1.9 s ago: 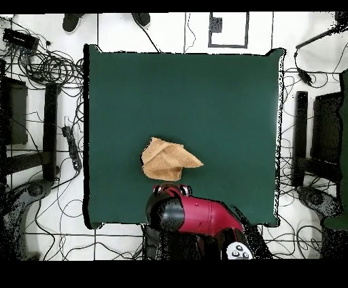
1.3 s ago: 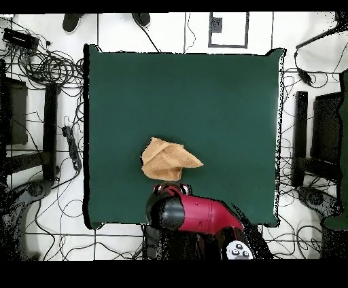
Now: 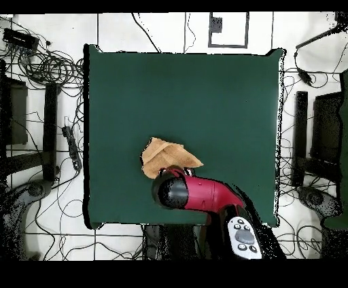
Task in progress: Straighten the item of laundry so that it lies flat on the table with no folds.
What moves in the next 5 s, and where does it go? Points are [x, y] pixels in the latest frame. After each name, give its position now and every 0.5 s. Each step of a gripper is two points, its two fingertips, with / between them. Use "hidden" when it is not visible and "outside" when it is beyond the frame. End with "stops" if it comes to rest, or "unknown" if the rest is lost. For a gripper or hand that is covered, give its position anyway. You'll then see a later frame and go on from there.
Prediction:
gripper: [172, 170]/[183, 170] [174, 165]/[185, 165] [174, 165]/[185, 165] [170, 159]/[181, 158] [166, 160]/[177, 158] [163, 162]/[175, 160] [165, 161]/[176, 159] [170, 157]/[182, 155] [171, 159]/[182, 156] [174, 156]/[185, 153] [172, 153]/[183, 149]

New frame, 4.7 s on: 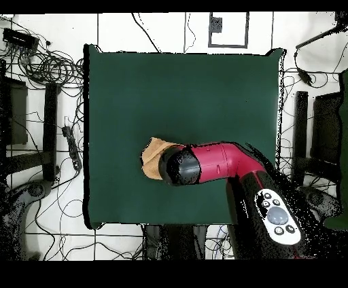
gripper: [174, 154]/[184, 151] [171, 152]/[182, 148] [168, 153]/[179, 149] [164, 152]/[175, 147] [162, 150]/[173, 145] [162, 152]/[173, 147] [162, 155]/[172, 150] [164, 156]/[174, 150] [165, 157]/[175, 151] [165, 154]/[175, 148] [164, 153]/[174, 147]

